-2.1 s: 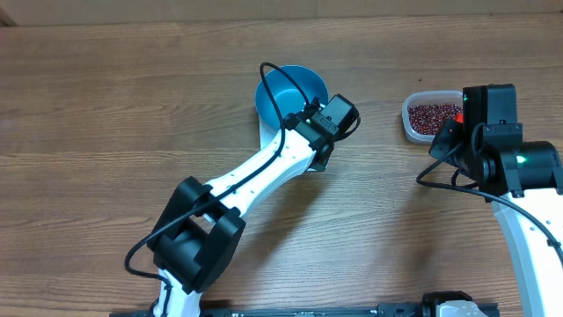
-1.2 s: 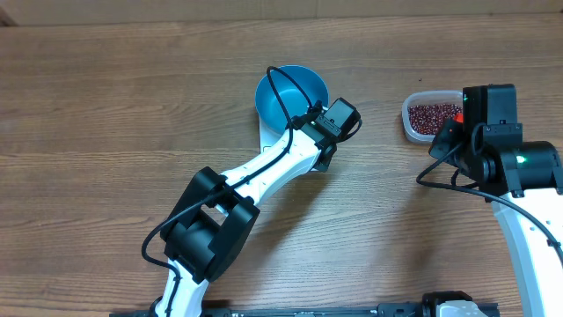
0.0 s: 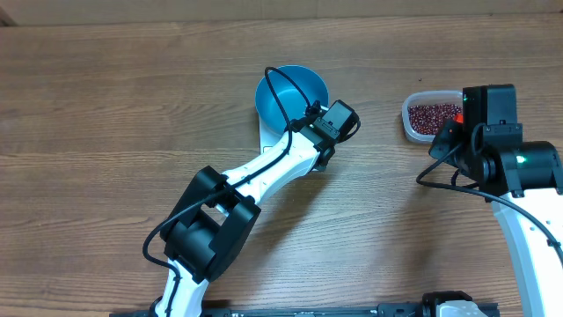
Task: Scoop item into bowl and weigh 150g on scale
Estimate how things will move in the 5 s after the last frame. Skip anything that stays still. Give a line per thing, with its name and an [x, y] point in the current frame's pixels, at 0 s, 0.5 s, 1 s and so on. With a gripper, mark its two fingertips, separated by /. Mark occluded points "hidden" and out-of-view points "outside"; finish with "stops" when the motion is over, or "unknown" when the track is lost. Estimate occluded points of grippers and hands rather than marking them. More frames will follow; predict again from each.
robot's left gripper: [299, 148]/[300, 148] [301, 150]/[301, 150] [301, 152]/[301, 152] [299, 152]/[300, 152] [298, 150]/[298, 150] [299, 151]/[299, 151] [299, 152]/[299, 152] [299, 153]/[299, 153] [299, 159]/[299, 159] [305, 136]/[307, 137] [254, 127]/[299, 142]

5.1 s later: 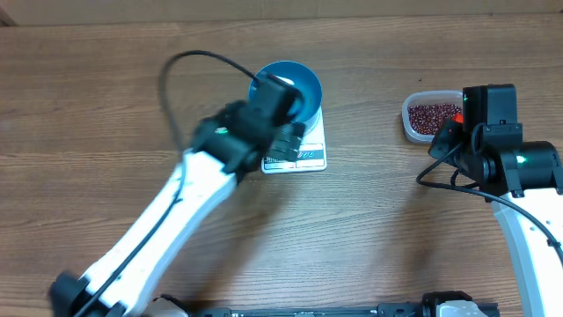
red scoop: [461, 119] [457, 122] [457, 122] [457, 122] [457, 121] [457, 120] [457, 120] [457, 120] [458, 118] [460, 109] [460, 102]
robot's left gripper: [243, 122]/[289, 134] [230, 145]/[277, 158] [231, 147]/[278, 160] [236, 151]/[281, 164] [239, 146]/[283, 160] [234, 131]/[279, 155] stops
robot's right gripper: [450, 143]/[451, 143] [446, 146]/[446, 146] [446, 146]/[446, 146] [446, 144]/[446, 144] [446, 143]/[446, 143] [446, 143]/[446, 143] [446, 143]/[446, 143] [446, 142]/[446, 142] [446, 140]/[446, 140] [451, 131]/[451, 131] [454, 120]/[454, 120]

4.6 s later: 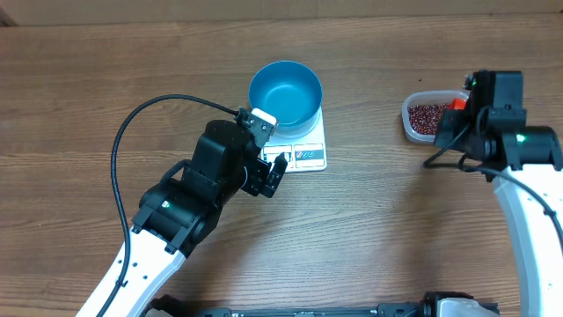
red scoop: [461, 107] [459, 101] [456, 100] [455, 99] [455, 98] [454, 98] [454, 98] [454, 98] hidden hidden hidden
robot's right gripper: [456, 128]/[456, 128] [452, 119]/[452, 119] [449, 116]/[450, 116] [448, 114]/[450, 115] [449, 112]/[449, 112] [449, 111]/[450, 111] [450, 109]/[450, 109] [448, 109]/[448, 109] [447, 111]/[447, 111] [446, 121]/[446, 121] [444, 124]/[445, 124]

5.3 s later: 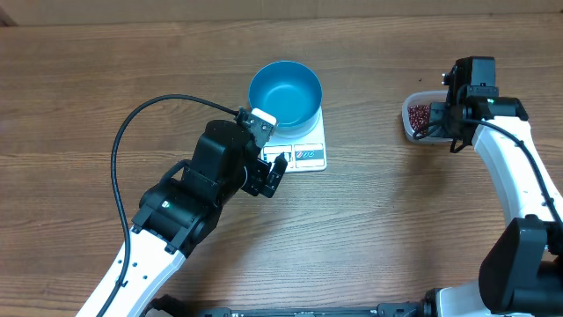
robot's right gripper: [444, 124]/[445, 124] [444, 124]/[445, 124] [444, 124]/[444, 124] [444, 124]/[444, 124] [444, 124]/[444, 124] [444, 124]/[444, 124] [444, 124]/[444, 124] [438, 126]/[438, 126] [429, 126]/[429, 126] [440, 126]/[440, 126] [437, 130]/[437, 130]

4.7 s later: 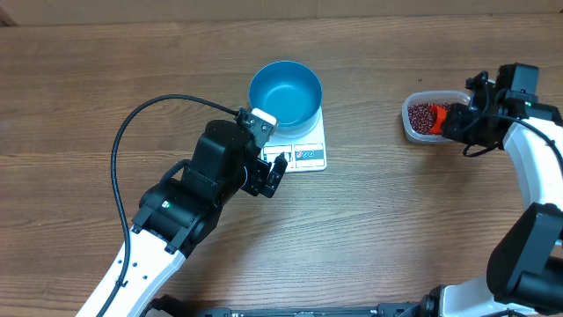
red scoop: [439, 120] [436, 118] [434, 118] [432, 118] [435, 117] [443, 114] [451, 112] [433, 102] [409, 89] [358, 80] [310, 75]
robot's right gripper: [444, 127]/[444, 127] [433, 131]/[433, 131] [433, 130]/[433, 130] [432, 129]/[432, 129] [435, 129]/[435, 129] [455, 130]/[455, 130] [465, 128]/[465, 128] [462, 118]/[462, 118] [428, 107]/[428, 107] [372, 86]/[372, 86] [329, 91]/[329, 91]

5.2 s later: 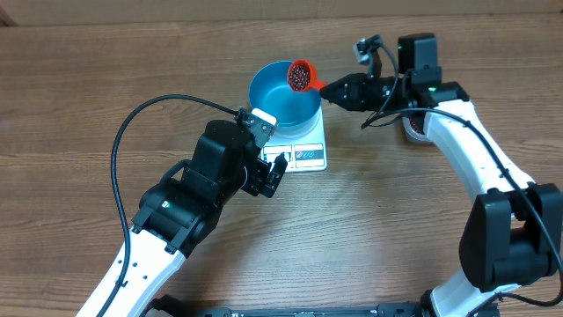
red scoop: [304, 77] [295, 83] [293, 88] [295, 94] [297, 99] [299, 104] [302, 109] [302, 102] [301, 88] [342, 82] [397, 82]
robot's right gripper: [322, 93]/[322, 93] [310, 99]/[311, 99] [312, 102]/[312, 102] [315, 107]/[315, 107] [319, 109]/[319, 109] [322, 116]/[322, 116] [324, 122]/[324, 122] [319, 114]/[319, 114] [318, 105]/[318, 105] [342, 109]/[342, 109] [433, 103]/[433, 103]

